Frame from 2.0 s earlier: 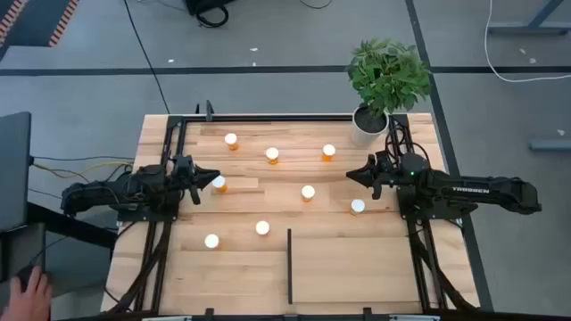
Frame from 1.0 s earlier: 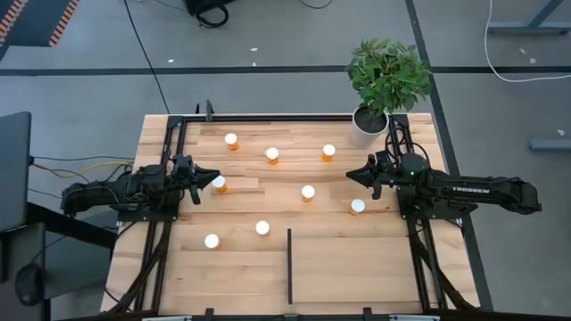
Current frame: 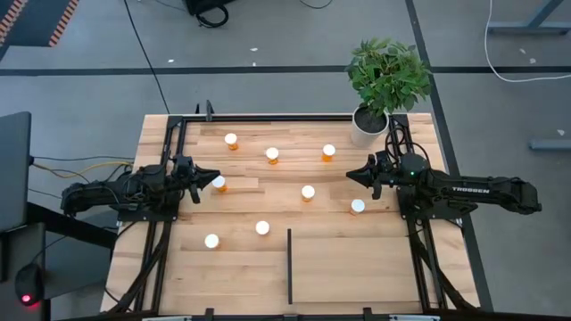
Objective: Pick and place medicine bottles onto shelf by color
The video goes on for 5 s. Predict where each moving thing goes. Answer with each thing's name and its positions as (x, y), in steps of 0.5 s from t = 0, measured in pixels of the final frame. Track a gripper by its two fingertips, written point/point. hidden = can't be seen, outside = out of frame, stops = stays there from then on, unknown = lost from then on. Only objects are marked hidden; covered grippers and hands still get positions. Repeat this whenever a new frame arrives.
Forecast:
robot's left gripper: (220, 172)/(220, 174) (208, 159)/(208, 160) (212, 137)/(212, 138) (218, 118)/(219, 120) (235, 125)/(237, 129) (237, 151)/(244, 166) (236, 172)/(243, 188) (237, 181)/(245, 197) (239, 182)/(247, 196) (243, 182)/(251, 196) (243, 185)/(250, 199)
robot's right gripper: (346, 174)/(346, 173) (351, 150)/(351, 149) (350, 112)/(350, 111) (350, 105)/(350, 105) (342, 129)/(345, 125) (348, 160)/(358, 148) (355, 192)/(365, 180) (354, 206)/(369, 193) (353, 208)/(369, 198) (348, 207)/(365, 198) (353, 217)/(361, 200)

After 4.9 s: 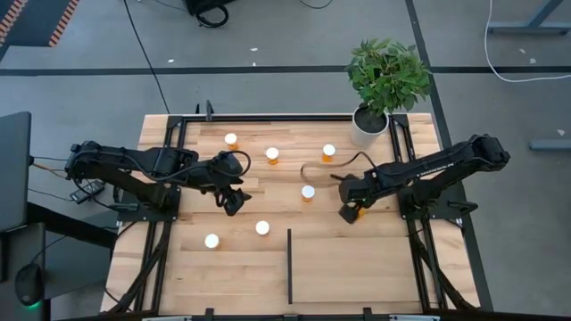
orange medicine bottle with white cap: (358, 211) (356, 214) (354, 216) (352, 216) hidden (338, 185) (335, 151) (323, 156) (311, 161) (302, 165) (300, 166)
robot's left gripper: (243, 183)/(251, 197) (242, 186)/(250, 200) (243, 184)/(252, 198) (245, 184)/(254, 197) (247, 184)/(255, 196) (269, 163)/(276, 179) (281, 138)/(288, 162) (291, 149)/(297, 172) (293, 149)/(299, 180) (294, 148)/(299, 179) (298, 154)/(303, 183)
robot's right gripper: (346, 215)/(357, 200) (363, 220)/(361, 200) (358, 223)/(354, 203) (356, 224)/(353, 207) (352, 220)/(351, 210) (334, 189)/(338, 179) (330, 156)/(335, 148) (309, 160)/(312, 157) (301, 165)/(303, 163) (296, 169)/(298, 168) (293, 171)/(294, 170)

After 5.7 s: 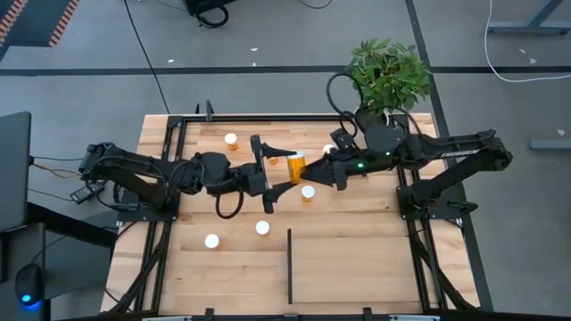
orange medicine bottle with white cap: (296, 168) (295, 168) (295, 171) (294, 173) (294, 177) (294, 181) (294, 183) (295, 184) (297, 182) (303, 175) (326, 175)
robot's left gripper: (297, 153)/(301, 180) (297, 162)/(299, 185) (297, 162)/(295, 176) (298, 167)/(296, 180) (299, 176)/(295, 191) (299, 178)/(294, 193) (298, 178)/(294, 193) (298, 178)/(294, 193) (298, 176)/(294, 194) (296, 162)/(293, 180) (289, 146)/(289, 165)
robot's right gripper: (300, 176)/(301, 170) (328, 153)/(328, 136) (301, 180)/(301, 163) (300, 174)/(301, 153) (301, 185)/(301, 161) (291, 191)/(291, 167) (291, 190)/(291, 168) (291, 188)/(292, 170) (294, 185)/(294, 170) (304, 179)/(305, 164) (327, 170)/(329, 156)

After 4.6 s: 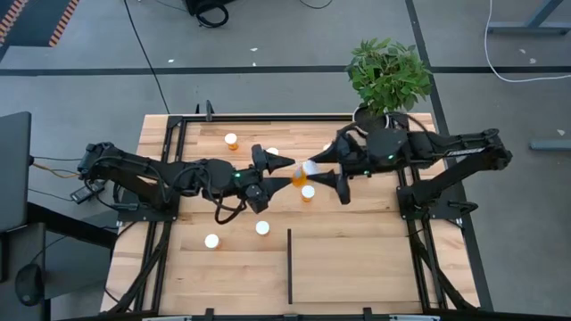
orange medicine bottle with white cap: (304, 173) (331, 176) (335, 210) (366, 234) (375, 238) (385, 242) (393, 245) stops
robot's left gripper: (295, 161)/(293, 179) (284, 138)/(288, 160) (284, 179)/(287, 203) (283, 186)/(288, 209) (280, 184)/(287, 206) (277, 183)/(286, 203) stops
robot's right gripper: (307, 175)/(308, 160) (332, 181)/(333, 167) (335, 215)/(336, 200) (365, 240)/(366, 224) (389, 247)/(387, 231) (391, 248)/(390, 234) (391, 251)/(390, 236) (390, 250)/(390, 235) (393, 252)/(392, 237) (396, 257)/(396, 238) (396, 251)/(396, 232)

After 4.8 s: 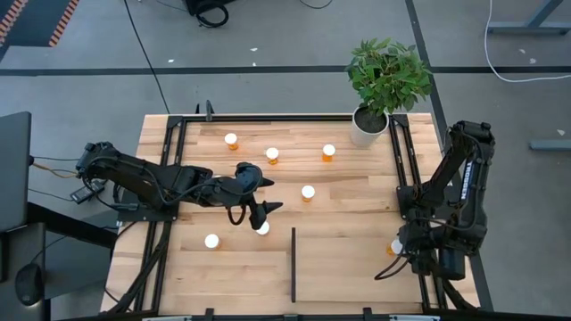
robot's left gripper: (274, 183)/(283, 204) (274, 183)/(283, 204) (272, 184)/(280, 204) (270, 184)/(278, 205) (269, 185)/(278, 204) (269, 185)/(278, 204) (269, 185)/(278, 204) (268, 184)/(277, 204) (259, 176)/(267, 193) (244, 167)/(249, 183) (242, 167)/(246, 182)
robot's right gripper: (398, 254)/(398, 235) (382, 247)/(383, 229) (380, 252)/(378, 235) (379, 249)/(378, 233) (383, 249)/(381, 237) (390, 251)/(389, 241) (394, 254)/(393, 244) (364, 231)/(366, 218) (317, 206)/(319, 190) (306, 203)/(309, 187) (303, 199)/(306, 183)

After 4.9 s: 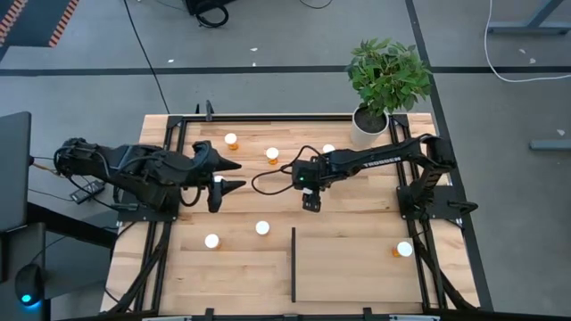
orange medicine bottle with white cap: (308, 193) (308, 193) (308, 193) (318, 195) (329, 197) hidden hidden hidden hidden hidden hidden
robot's right gripper: (305, 199)/(307, 183) (306, 201)/(309, 185) (306, 200)/(309, 188) (309, 200)/(312, 189) (323, 205)/(325, 193) (354, 229)/(357, 215) (392, 276)/(395, 262) (406, 291)/(407, 276) stops

